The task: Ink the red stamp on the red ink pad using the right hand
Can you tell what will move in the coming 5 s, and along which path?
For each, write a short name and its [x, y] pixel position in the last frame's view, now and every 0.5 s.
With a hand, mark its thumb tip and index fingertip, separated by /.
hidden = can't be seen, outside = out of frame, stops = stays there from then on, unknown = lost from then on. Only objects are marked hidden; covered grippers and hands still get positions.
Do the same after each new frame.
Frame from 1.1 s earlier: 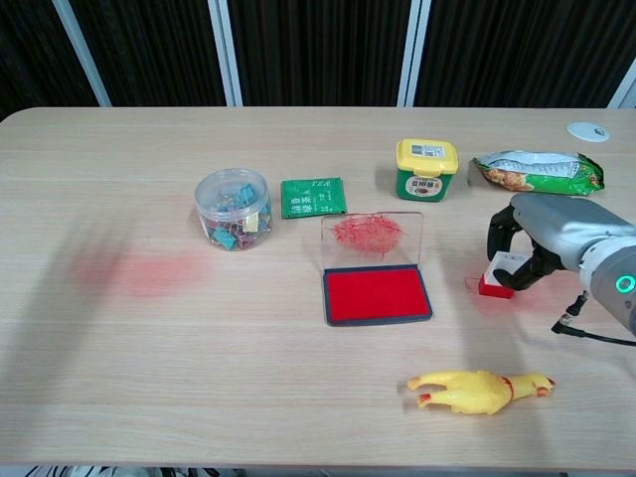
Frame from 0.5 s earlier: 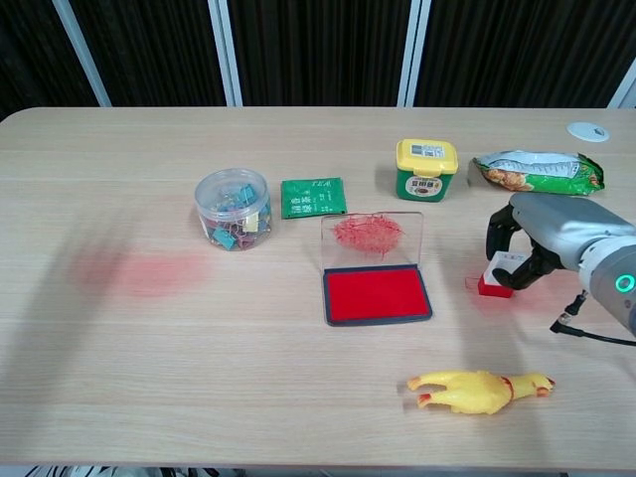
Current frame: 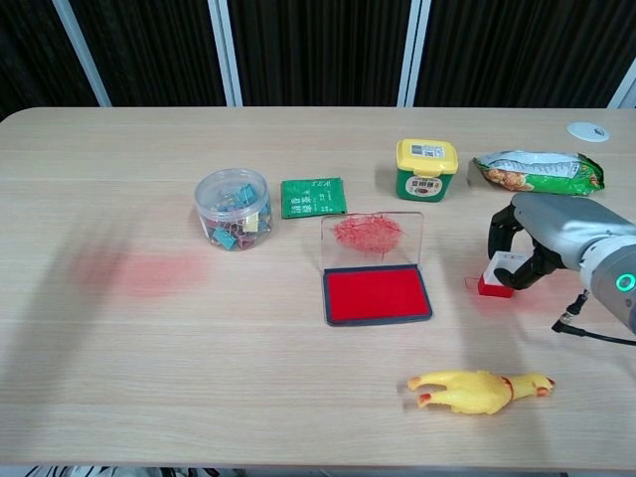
white stamp with red base: [502, 275] [502, 275] [505, 275] [500, 262] [462, 255] [414, 261] [379, 271] [370, 281] [369, 286] [368, 288] [373, 282]
five-fingered robot hand: [496, 272]/[492, 257] [494, 275]/[491, 261] [495, 274]/[493, 261] [490, 261]/[487, 246] [454, 254]/[449, 240] [405, 261]/[399, 247] [369, 272]/[363, 258] [360, 281]/[355, 267] [358, 286]/[353, 271] [357, 288]/[352, 273] [362, 282]/[357, 267]

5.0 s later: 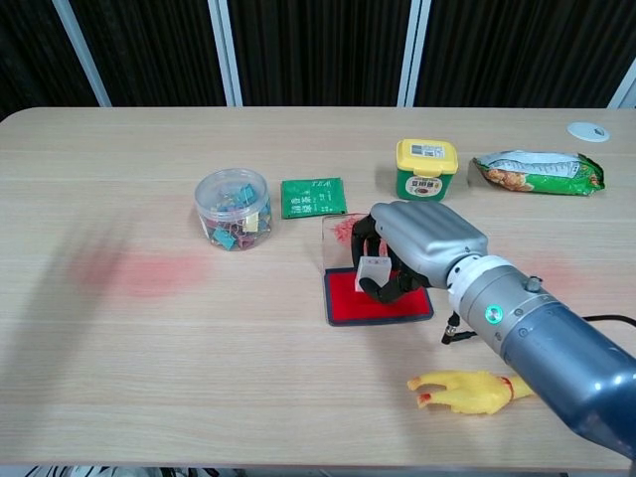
white stamp with red base: [373, 282] [374, 287] [386, 273] [435, 248] [478, 253] [487, 264] [485, 267] [487, 269] stops
five-fingered robot hand: [362, 282]/[357, 267] [363, 287]/[358, 272] [377, 273]/[371, 258] [426, 248]/[420, 234] [469, 254]/[464, 239] [479, 264]/[475, 250] [478, 267]/[474, 253] [479, 269]/[475, 255] [480, 272]/[476, 257] [481, 276]/[476, 258] [483, 279]/[471, 243]

